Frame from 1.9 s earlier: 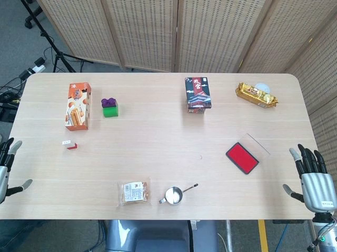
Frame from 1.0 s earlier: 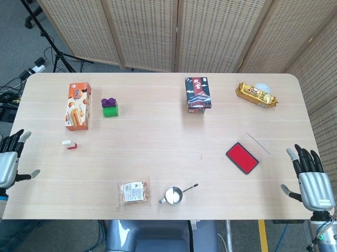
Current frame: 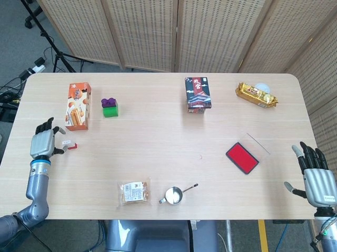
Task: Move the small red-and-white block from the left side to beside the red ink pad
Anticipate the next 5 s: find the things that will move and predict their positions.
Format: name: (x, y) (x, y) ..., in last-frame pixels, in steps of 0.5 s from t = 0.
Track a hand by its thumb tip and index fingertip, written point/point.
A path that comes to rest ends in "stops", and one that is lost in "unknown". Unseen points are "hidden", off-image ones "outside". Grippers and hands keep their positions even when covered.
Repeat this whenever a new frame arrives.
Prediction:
small red-and-white block: (69, 144) (69, 144) (69, 144) (93, 137) (147, 138) (161, 139) (163, 141) (161, 143) stops
left hand: (67, 147)/(65, 133) (69, 147)/(68, 138) (68, 144)/(68, 139) (91, 137)/(92, 131) (145, 137)/(147, 132) (159, 139)/(161, 134) (161, 140)/(164, 135) (161, 143)/(166, 129) (154, 142)/(162, 118) (102, 133)/(103, 97) (49, 139)/(34, 100)
right hand: (285, 183)/(293, 146) (286, 182)/(294, 146) (286, 182)/(295, 145) (287, 182)/(296, 145) (290, 180)/(301, 142) (291, 178)/(304, 141) (292, 178)/(305, 141) (293, 177)/(306, 140) (293, 177)/(306, 141) (286, 173)/(295, 136) (250, 165)/(246, 128)

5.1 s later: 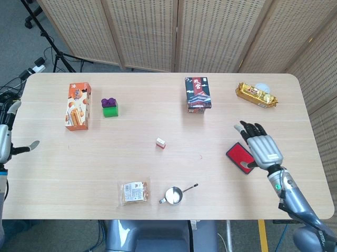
small red-and-white block: (161, 143) (161, 143) (161, 143) (161, 143) (161, 143) (161, 143) (161, 143) (161, 142) (162, 139) (208, 139) (238, 152)
left hand: (39, 142)/(20, 102) (34, 143)/(14, 102) (31, 141)/(10, 101) (32, 141)/(12, 101) (32, 142)/(13, 101) (32, 142)/(12, 101) (32, 142)/(13, 101) (33, 142)/(15, 101) (34, 142)/(16, 102) (37, 145)/(20, 104) (41, 149)/(26, 108)
right hand: (241, 163)/(235, 126) (193, 161)/(184, 128) (165, 152)/(161, 128) (162, 146)/(160, 125) (161, 148)/(161, 134) (159, 147)/(161, 137) (159, 144)/(161, 138) (160, 143)/(161, 137) (162, 140)/(163, 135) (209, 140)/(210, 135) (240, 153)/(241, 148)

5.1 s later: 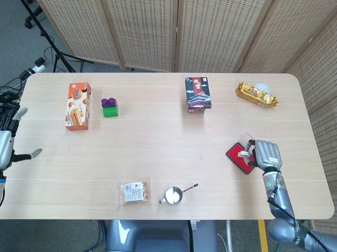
small red-and-white block: (243, 155) (246, 156) (245, 157) (245, 158) (245, 158) (240, 157) (223, 155) (210, 162) (211, 164) stops
right hand: (245, 156)/(246, 151) (247, 158)/(248, 152) (247, 159)/(248, 153) (246, 160)/(247, 154) (245, 160)/(247, 154) (242, 160)/(243, 153) (225, 157)/(226, 151) (212, 164)/(212, 158) (213, 165)/(213, 159) stops

